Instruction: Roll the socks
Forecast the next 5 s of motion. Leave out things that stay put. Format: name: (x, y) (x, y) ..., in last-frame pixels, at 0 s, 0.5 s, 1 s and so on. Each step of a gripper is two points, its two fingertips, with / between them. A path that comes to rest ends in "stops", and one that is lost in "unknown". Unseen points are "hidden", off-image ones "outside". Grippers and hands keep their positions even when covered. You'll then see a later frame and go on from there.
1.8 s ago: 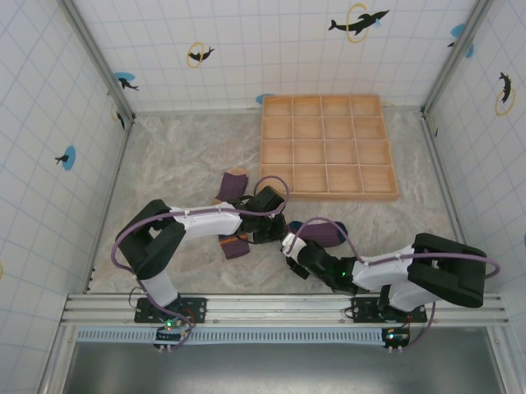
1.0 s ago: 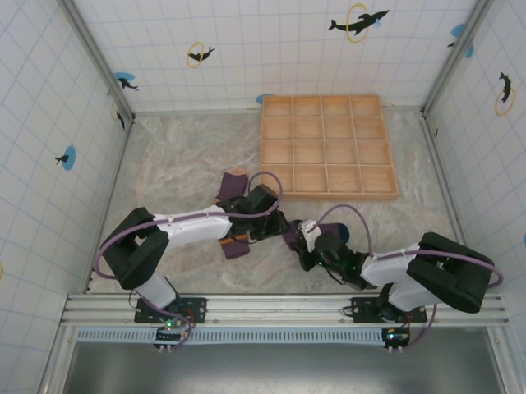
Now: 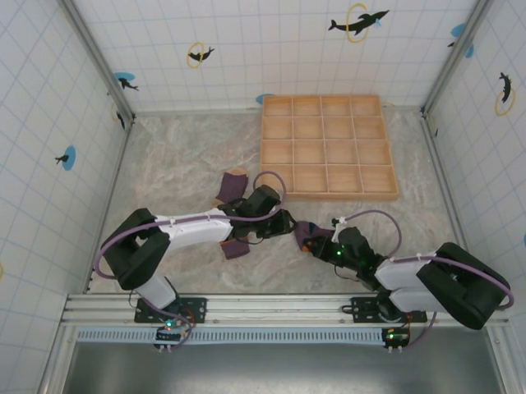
purple sock with teal toe: (319, 235) (321, 235) (323, 235) (323, 235) (316, 236) (309, 238) (302, 240) (301, 235) (300, 230) stops
robot's left gripper: (284, 229)/(296, 226) (289, 236)/(303, 233) (299, 234)/(311, 232) (309, 234)/(314, 233) (301, 228)/(302, 228) (276, 231)/(277, 230) (277, 235)/(279, 234) (277, 236)/(279, 235) (279, 232)/(281, 231) (274, 238)/(275, 237) (275, 238)/(277, 237)
robot's right gripper: (305, 241)/(307, 242) (313, 241)/(314, 242) (314, 241)/(315, 242) (314, 240)/(315, 242) (305, 235)/(315, 239) (286, 235)/(301, 229) (302, 228)/(319, 224) (323, 243)/(330, 243) (325, 230)/(325, 230) (309, 213)/(313, 212) (294, 229)/(309, 219)

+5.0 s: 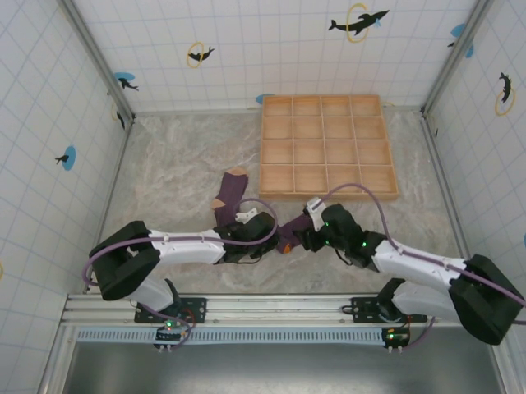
robot's left gripper: (275, 238)/(277, 237) (276, 239)/(278, 238) (278, 239)/(280, 238) (278, 239)/(280, 238) (278, 240)/(280, 239) (277, 240)/(280, 238) (271, 238)/(287, 227) (269, 234)/(286, 224) (277, 235)/(293, 228) stops
robot's right gripper: (294, 230)/(309, 220) (290, 257)/(303, 242) (278, 254)/(289, 239) (278, 249)/(286, 239) (279, 249)/(286, 241) (281, 247)/(284, 244) (286, 245)/(289, 243) (293, 245)/(295, 244) (299, 242)/(301, 243) (298, 238)/(301, 239) (297, 237)/(299, 239)

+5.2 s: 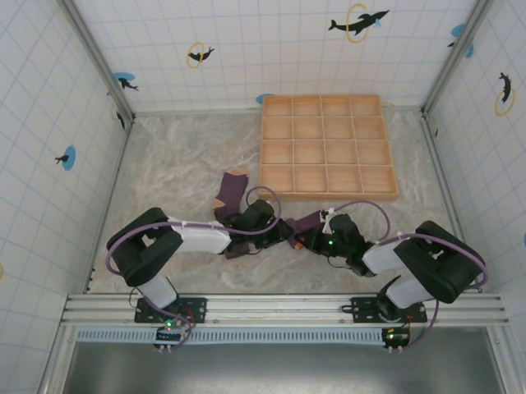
robot's right gripper: (297, 237)/(299, 239) (298, 236)/(300, 237) (296, 239)/(309, 240) (290, 249)/(306, 238) (285, 248)/(298, 233) (279, 243)/(292, 229) (285, 246)/(298, 233) (288, 245)/(297, 235) (292, 238)/(294, 237) (299, 240)/(301, 239) (306, 238)/(308, 239)

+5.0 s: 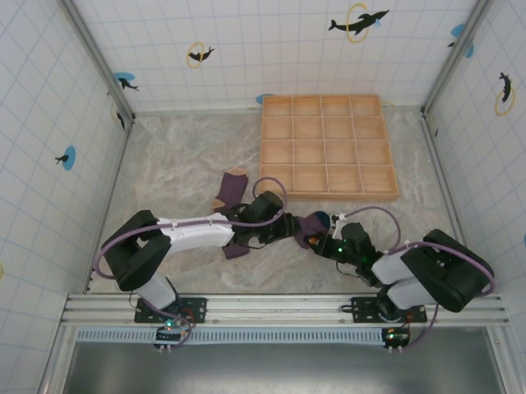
purple sock with teal toe: (311, 228) (312, 227) (314, 227) (308, 228) (303, 228) (298, 229) (299, 228) (299, 227) (302, 227) (305, 227) (307, 227)
robot's left gripper: (284, 233)/(299, 228) (291, 234)/(304, 230) (301, 228)/(303, 228) (291, 227)/(293, 226) (285, 231)/(288, 230) (285, 233)/(287, 232) (285, 232)/(287, 231) (275, 233)/(292, 227) (275, 227)/(294, 221) (284, 232)/(298, 227) (292, 230)/(302, 227)
robot's right gripper: (306, 238)/(308, 239) (309, 238)/(310, 239) (309, 236)/(311, 238) (305, 235)/(317, 236) (292, 248)/(306, 235) (289, 249)/(300, 235) (288, 243)/(295, 234) (292, 237)/(294, 234) (301, 238)/(304, 237) (305, 237)/(307, 237) (305, 235)/(306, 236)

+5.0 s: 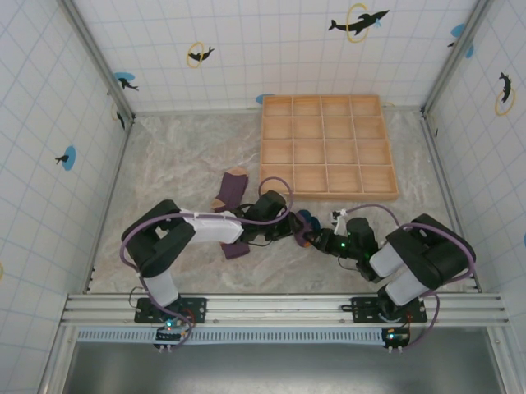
purple sock with teal toe: (307, 227) (308, 226) (300, 227) (295, 228) (296, 227) (295, 226) (299, 226) (303, 226) (305, 226) stops
robot's left gripper: (292, 231)/(302, 227) (299, 226)/(300, 225) (291, 228)/(293, 227) (287, 230)/(289, 229) (287, 229)/(289, 229) (286, 228)/(288, 228) (276, 232)/(294, 225) (278, 232)/(294, 226) (290, 230)/(303, 226) (295, 230)/(307, 225) (298, 228)/(308, 224)
robot's right gripper: (305, 235)/(306, 236) (304, 233)/(308, 236) (298, 238)/(311, 235) (288, 249)/(301, 234) (287, 247)/(298, 233) (292, 240)/(296, 235) (298, 238)/(301, 236) (305, 235)/(308, 234) (307, 234)/(310, 235) stops

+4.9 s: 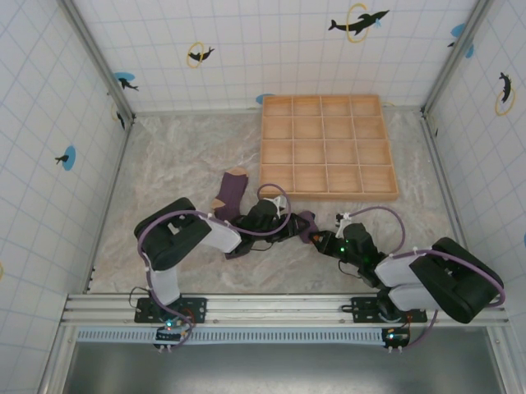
purple sock with teal toe: (307, 226) (310, 225) (312, 224) (312, 224) (312, 224) (311, 223) (314, 221) (318, 202) (314, 181) (314, 168) (296, 165)
robot's left gripper: (298, 229)/(308, 224) (307, 225)/(308, 225) (309, 223)/(311, 223) (309, 223)/(311, 223) (309, 223)/(311, 223) (307, 221)/(308, 221) (300, 220)/(312, 218) (281, 191)/(300, 188) (266, 187)/(287, 181) (261, 192)/(282, 185) (245, 190)/(266, 181)
robot's right gripper: (310, 236)/(313, 237) (312, 235)/(314, 236) (313, 235)/(329, 240) (313, 226)/(327, 235) (307, 221)/(320, 228) (311, 223)/(314, 224) (315, 224)/(319, 226) (321, 198)/(325, 200) (315, 178)/(318, 180) (320, 168)/(324, 168) (298, 164)/(302, 164)

